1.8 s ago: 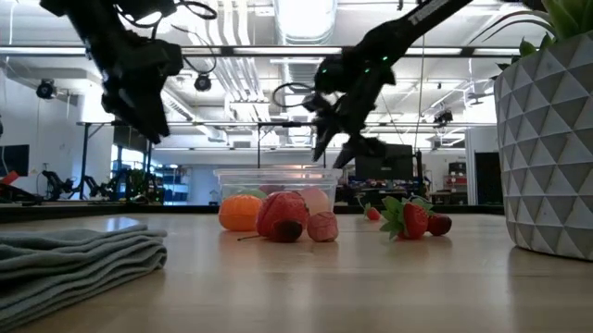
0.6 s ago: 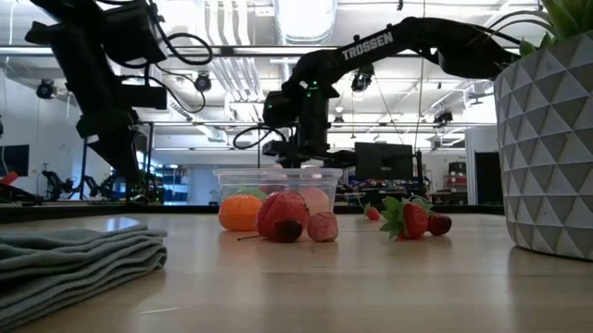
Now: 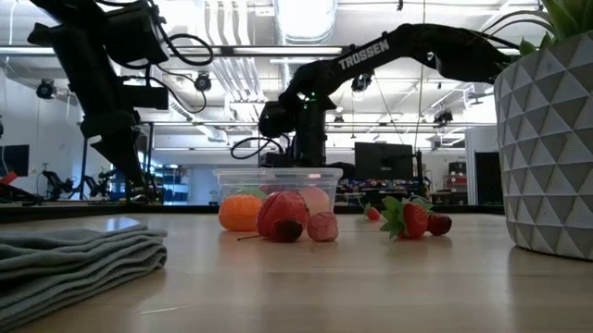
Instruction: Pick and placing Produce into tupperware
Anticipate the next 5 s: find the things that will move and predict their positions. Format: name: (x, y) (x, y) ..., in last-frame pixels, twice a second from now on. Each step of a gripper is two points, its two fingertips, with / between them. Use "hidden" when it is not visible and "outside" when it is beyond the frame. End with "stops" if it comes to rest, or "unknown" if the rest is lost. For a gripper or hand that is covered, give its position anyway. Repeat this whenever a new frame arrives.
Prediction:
small strawberry: (372, 213) (372, 213) (372, 213) (372, 213) (372, 213) (372, 213) (372, 213) (372, 213) (372, 214) (369, 204) (333, 165)
robot's left gripper: (141, 174)/(140, 180) (142, 173)/(142, 179) (144, 173)/(144, 179) (164, 164)/(169, 167) (171, 158)/(181, 156) (174, 157)/(183, 153) (183, 152)/(194, 146) (183, 152)/(194, 147) (184, 152)/(195, 146) stops
robot's right gripper: (291, 208)/(319, 211) (298, 214)/(321, 215) (304, 206)/(318, 207) (290, 137)/(303, 147) (301, 162)/(311, 162) (348, 165)/(361, 166) (373, 196)/(383, 194) (366, 213)/(377, 210) (369, 216)/(375, 214) (378, 219)/(382, 218) (331, 141)/(336, 147)

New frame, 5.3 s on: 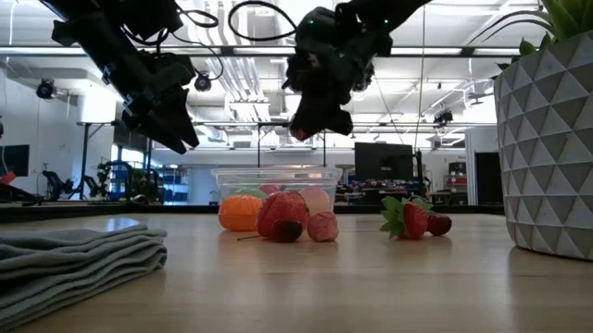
toy orange: (241, 213) (241, 213) (241, 213) (241, 213) (241, 213) (241, 213) (241, 213) (242, 213) (248, 213) (252, 213) (256, 213)
robot's left gripper: (186, 150)/(197, 144) (185, 153)/(196, 143) (190, 165)/(193, 148) (208, 195)/(235, 174) (208, 183)/(239, 174) (214, 184)/(249, 172) (210, 204)/(250, 192) (215, 217)/(258, 204) (226, 213)/(266, 200) (246, 205)/(284, 188) (239, 228)/(294, 204)
robot's right gripper: (296, 131)/(300, 139) (293, 132)/(307, 147) (335, 111)/(352, 117) (397, 95)/(415, 97) (431, 111)/(454, 114) (440, 118)/(464, 120) (439, 115)/(456, 113) (439, 114)/(453, 111) stops

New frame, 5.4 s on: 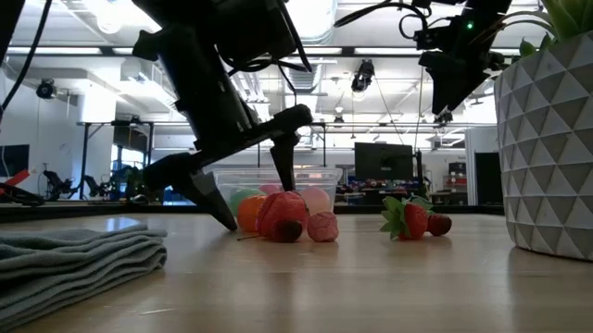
toy orange: (258, 214) (264, 169) (270, 124) (275, 103) (276, 181) (279, 188) stops
robot's left gripper: (236, 233)/(291, 212) (235, 234)/(275, 221) (246, 188)/(281, 171) (266, 106)/(289, 90) (278, 144)/(312, 123) (244, 129)/(260, 97) (189, 133)/(192, 120) (161, 134)/(154, 108) (136, 132)/(123, 102) (141, 123)/(135, 95) (142, 125)/(138, 98)
robot's right gripper: (436, 114)/(450, 109) (435, 113)/(449, 108) (436, 113)/(449, 109) (437, 115)/(450, 110) (438, 116)/(451, 111) (460, 130)/(462, 132) (445, 107)/(452, 126) (434, 124)/(446, 138) (428, 178)/(444, 181) (431, 211)/(455, 207) (427, 234)/(449, 228)

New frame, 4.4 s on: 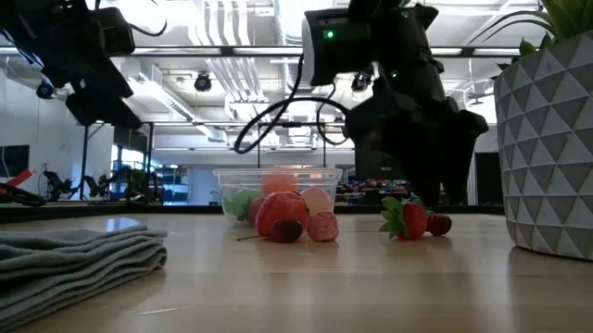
large red strawberry: (430, 220) (431, 220) (432, 220) (431, 215) (393, 217) (346, 220) stops
robot's left gripper: (140, 123)/(132, 94) (142, 124)/(138, 97) (141, 126)/(138, 100) (142, 126)/(139, 101) (142, 127)/(139, 102) (142, 126)/(139, 101) (142, 127)/(141, 103) (143, 134)/(139, 109) (183, 165)/(178, 138) (259, 164)/(271, 132) (261, 200)/(294, 176)
robot's right gripper: (434, 209)/(457, 205) (423, 226)/(447, 221) (432, 238)/(452, 232) (439, 234)/(449, 231) (346, 130)/(356, 136) (293, 137)/(304, 141) (315, 138)/(337, 143) (391, 138)/(398, 139) (401, 108)/(430, 103) (448, 75)/(476, 75) (471, 99)/(497, 103)

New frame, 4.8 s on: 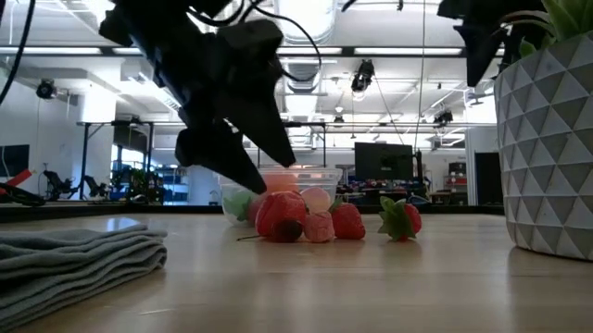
wrinkled red apple: (282, 216) (282, 216) (282, 216) (283, 216) (284, 216) (284, 216) (284, 216) (290, 161) (290, 121) hidden hidden
dark cherry with stem: (286, 230) (286, 230) (288, 231) (278, 232) (251, 232) (233, 231) stops
robot's left gripper: (265, 188)/(289, 163) (266, 196)/(296, 175) (274, 204)/(294, 195) (284, 210)/(304, 204) (279, 221)/(298, 219) (279, 222)/(298, 220) (279, 224)/(293, 222) (297, 184)/(309, 177) (286, 127)/(300, 119) (264, 153)/(289, 142) (229, 142)/(240, 123)
robot's right gripper: (472, 87)/(498, 88) (475, 115)/(501, 119) (473, 117)/(499, 121) (475, 120)/(500, 122) (475, 121)/(499, 123) (473, 120)/(498, 123) (472, 120)/(498, 123) (472, 120)/(497, 123) (472, 120)/(497, 123) (468, 119)/(493, 125) (433, 136)/(435, 147)

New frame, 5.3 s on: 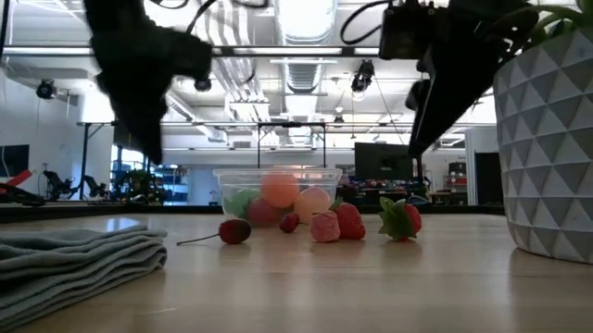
strawberry with big green leaves: (401, 220) (401, 220) (401, 220) (400, 220) (393, 219) (386, 221) (384, 221) (388, 221) (387, 220) (373, 190) (316, 112)
robot's left gripper: (163, 163)/(165, 156) (104, 220)/(94, 234) (83, 221)/(73, 228) (76, 219)/(69, 220) (77, 223)/(70, 226) (84, 222)/(78, 223) (85, 222)/(79, 222) (91, 220)/(86, 218) (91, 221)/(86, 218) (91, 220)/(86, 218) (96, 219)/(93, 214)
robot's right gripper: (425, 154)/(416, 164) (404, 154)/(415, 166) (403, 197)/(400, 200) (413, 233)/(408, 226) (408, 234)/(405, 229) (395, 213)/(395, 211) (395, 210)/(394, 208) (396, 219)/(389, 215) (393, 224)/(386, 220) (380, 199)/(379, 198) (309, 126)/(322, 131)

